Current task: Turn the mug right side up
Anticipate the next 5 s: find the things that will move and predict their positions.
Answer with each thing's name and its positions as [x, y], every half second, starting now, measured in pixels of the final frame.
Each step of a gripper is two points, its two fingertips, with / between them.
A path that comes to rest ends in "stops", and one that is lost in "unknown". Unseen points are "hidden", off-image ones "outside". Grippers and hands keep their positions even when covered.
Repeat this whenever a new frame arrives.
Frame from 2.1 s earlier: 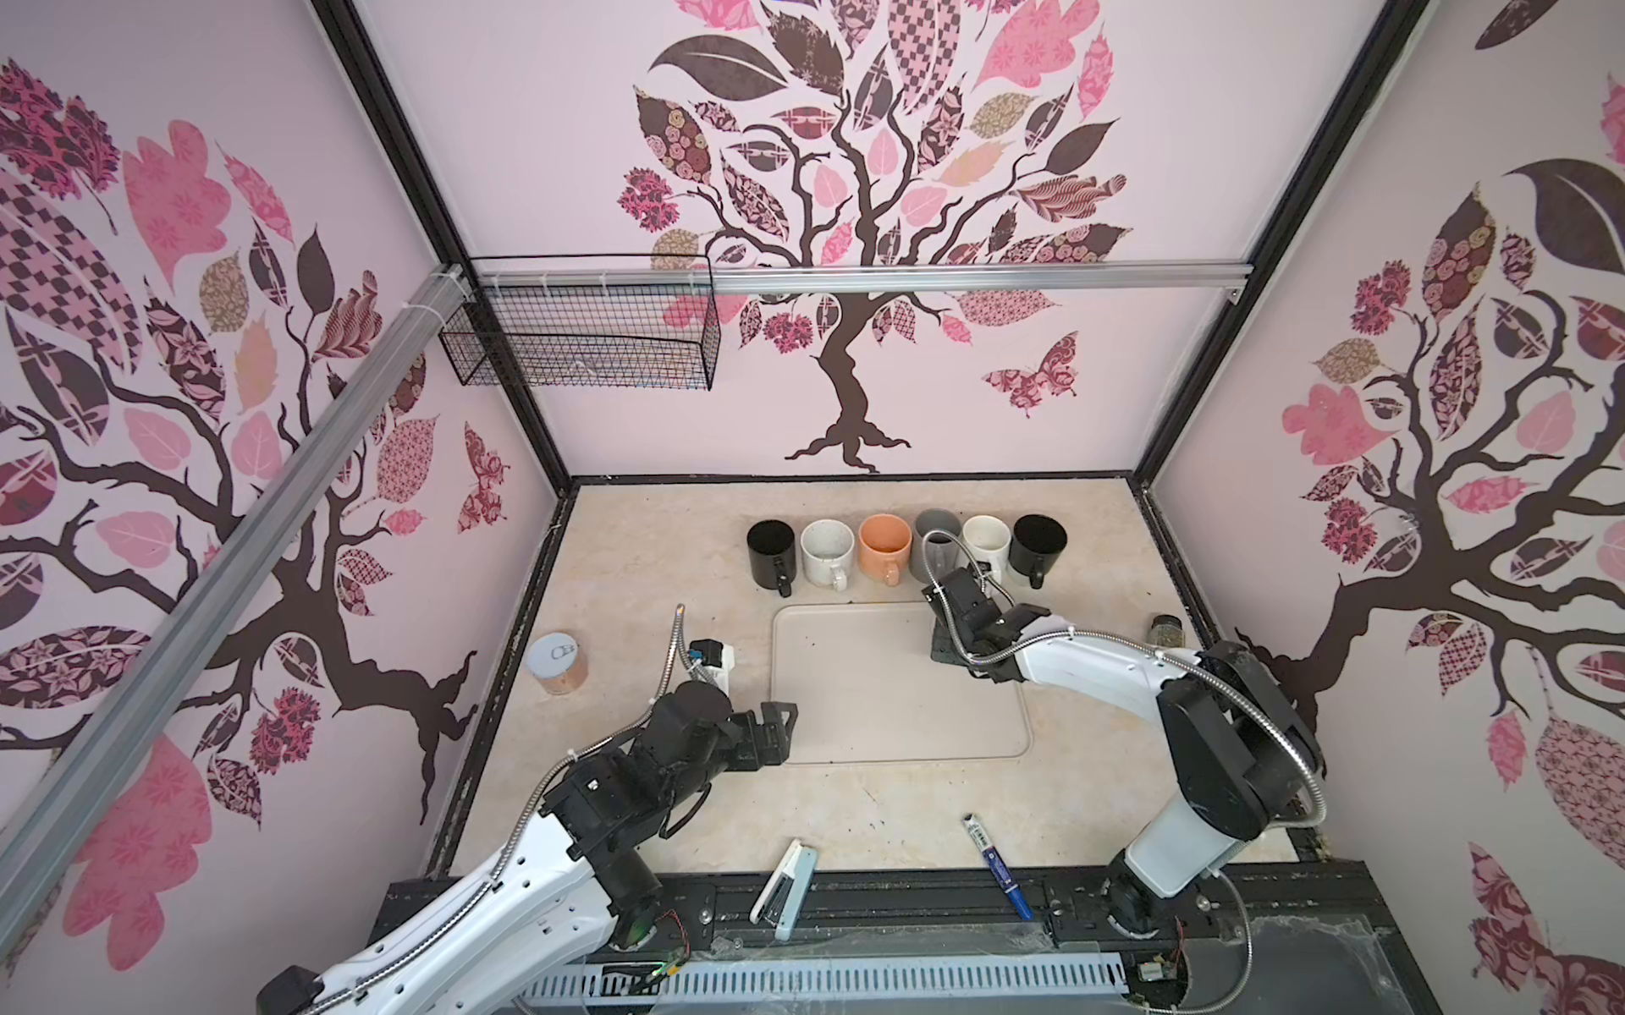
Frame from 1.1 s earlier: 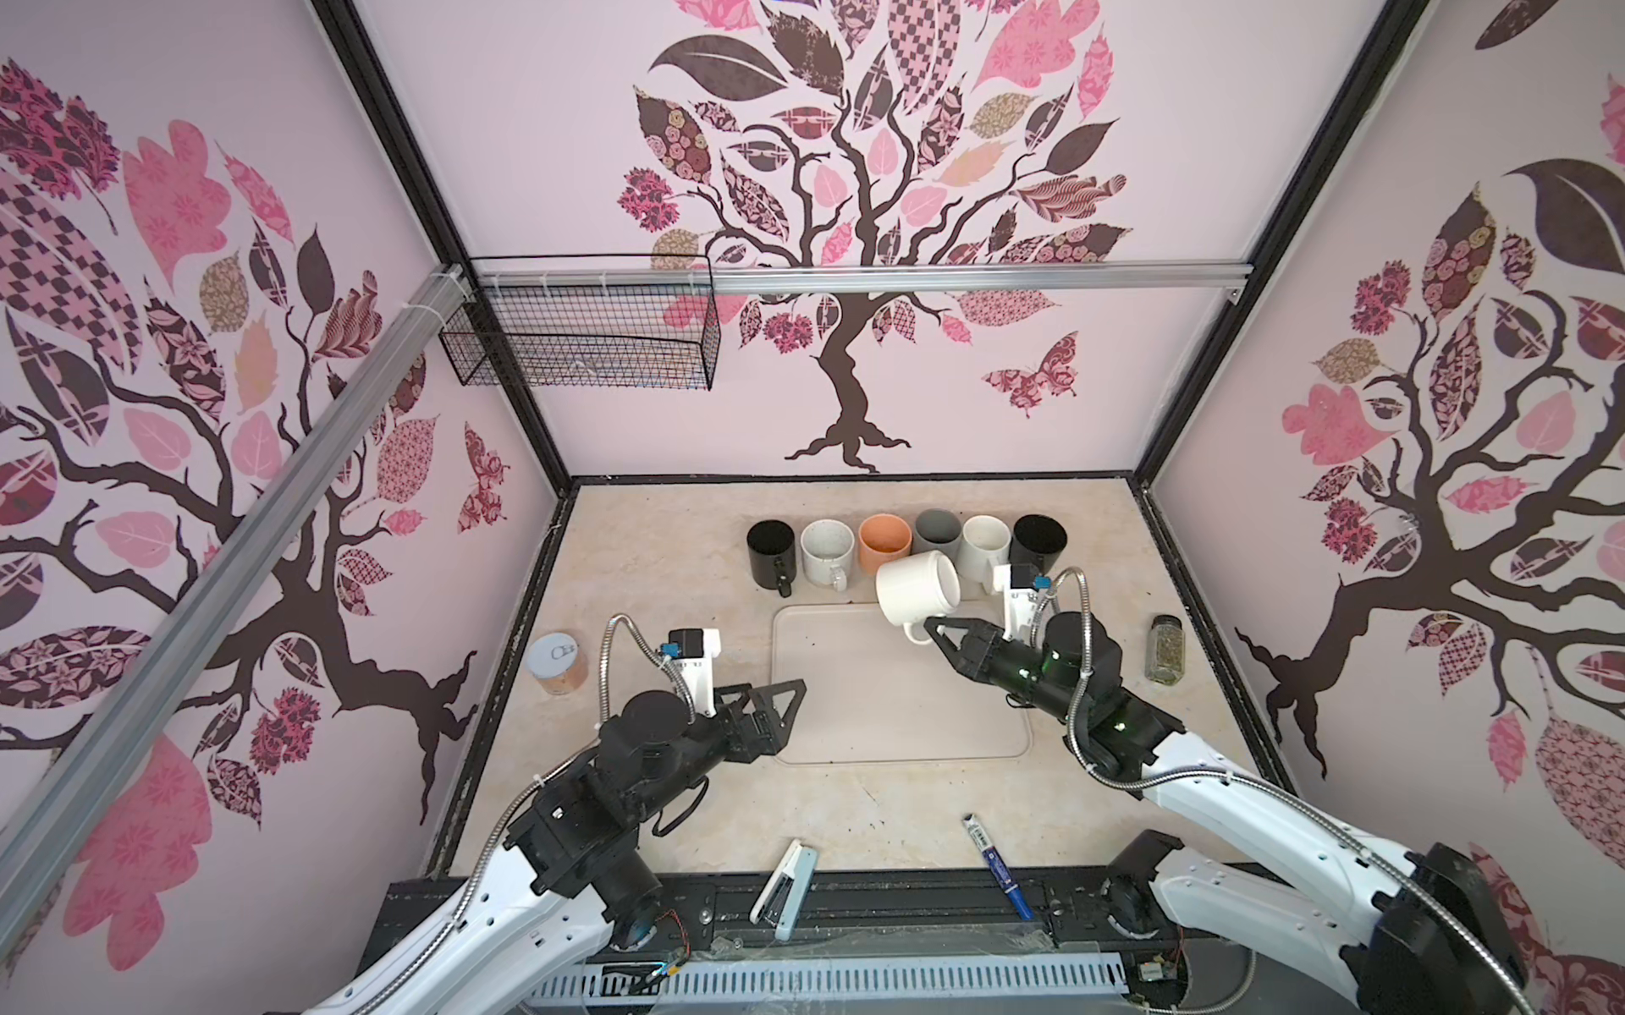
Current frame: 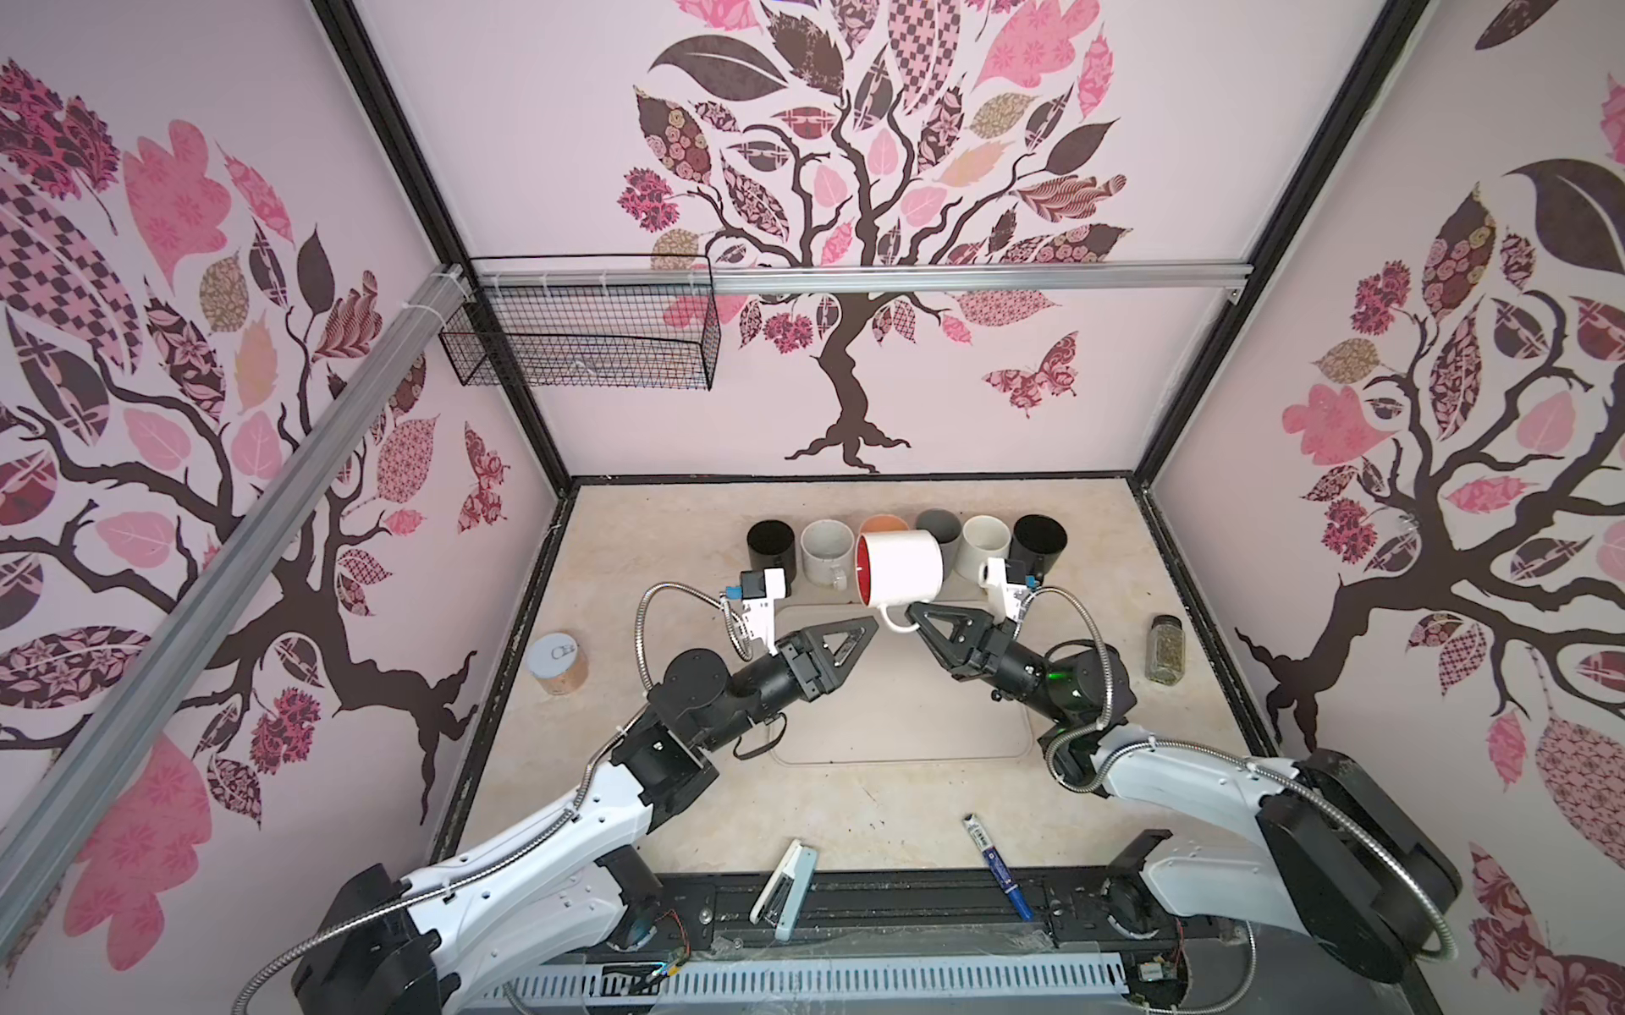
white mug with red inside: [899, 571] [882, 577] [871, 578] [868, 579] [868, 578] [860, 572] [813, 553] [744, 510] [698, 523] [707, 534] [711, 538]
left gripper: [873, 619]/[866, 634] [880, 619]/[873, 633] [879, 619]/[873, 634] [878, 619]/[873, 634] [878, 618]/[873, 632] [869, 613]/[864, 628] [815, 599]/[824, 611] [742, 538]/[756, 548] [689, 543]/[704, 548] [704, 554]/[720, 557] [710, 560]/[725, 562]
right gripper: [914, 619]/[911, 604] [902, 627]/[897, 611] [893, 631]/[888, 616] [891, 632]/[886, 617] [890, 631]/[885, 616] [883, 632]/[879, 617] [866, 663]/[866, 648] [881, 650]/[881, 637] stops

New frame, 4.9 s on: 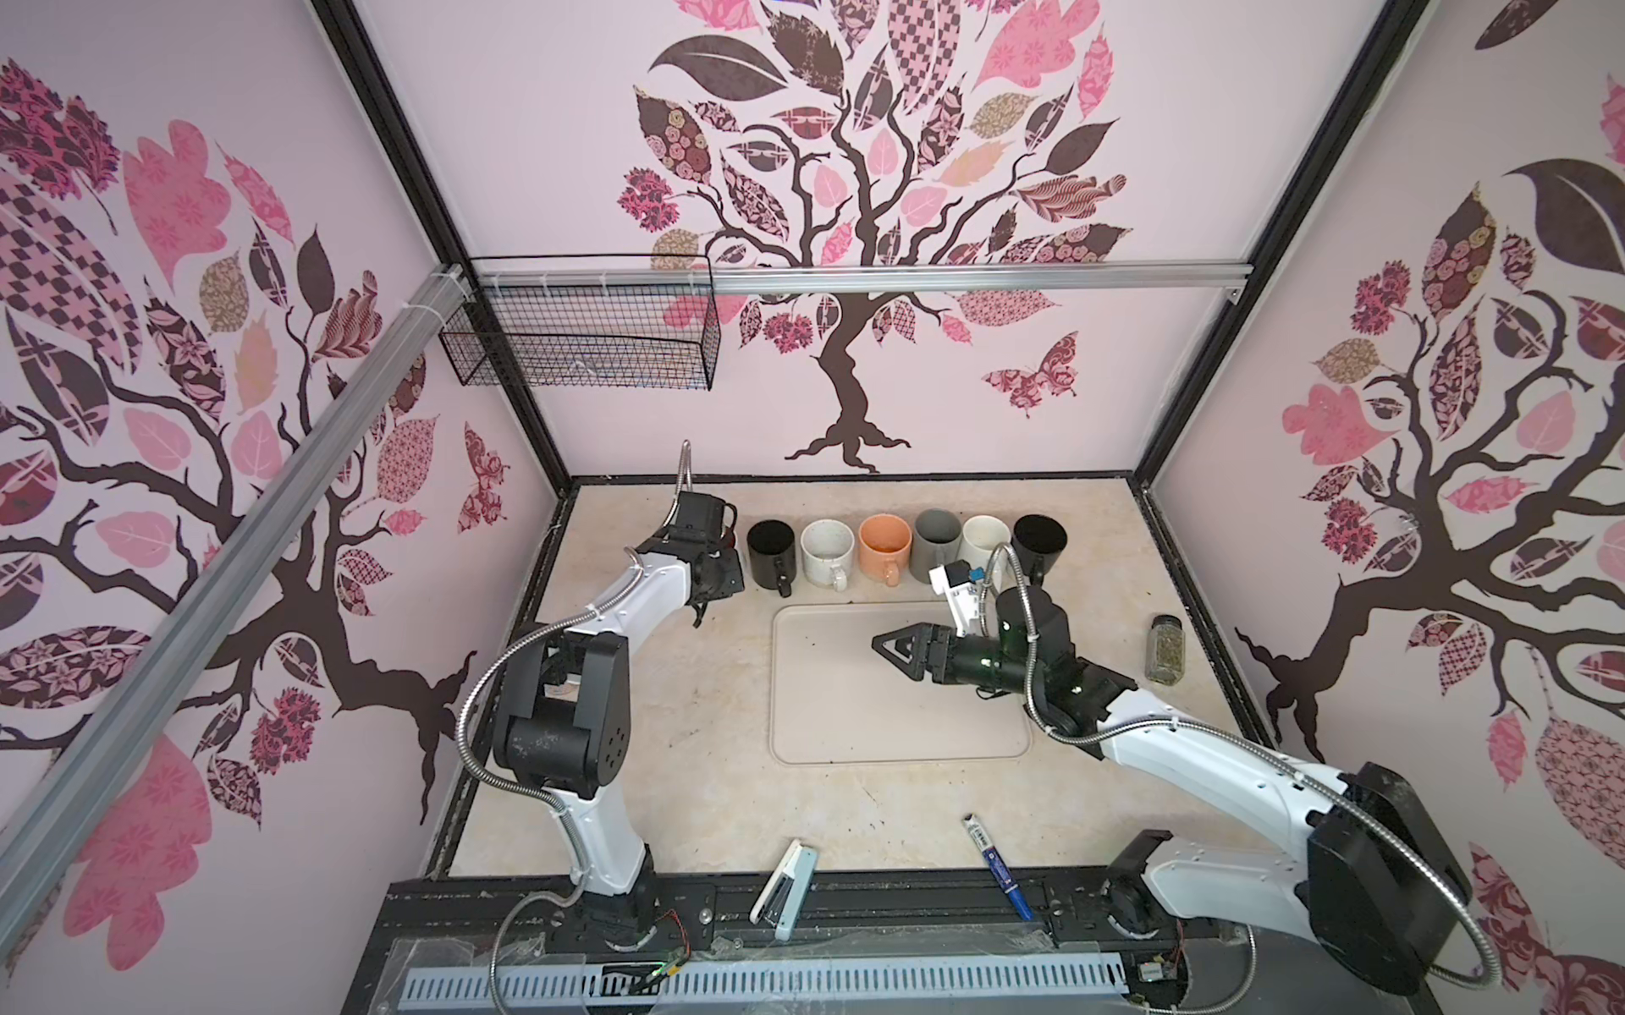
left gripper: [708, 558]/[724, 561] [716, 566]/[731, 568] [718, 575]/[733, 576] [719, 580]/[734, 580] [717, 582]/[738, 582] [700, 586]/[739, 585] [643, 598]/[701, 592] [595, 610]/[668, 600] stops
right gripper: [873, 650]/[876, 637] [876, 650]/[878, 637] [876, 651]/[878, 639] [876, 652]/[878, 639] [877, 652]/[879, 639] [888, 652]/[890, 636] [925, 663]/[923, 630] [966, 665]/[962, 618] [1028, 612]/[1036, 574] [1031, 655]/[1041, 611] [1028, 645]/[1041, 601]

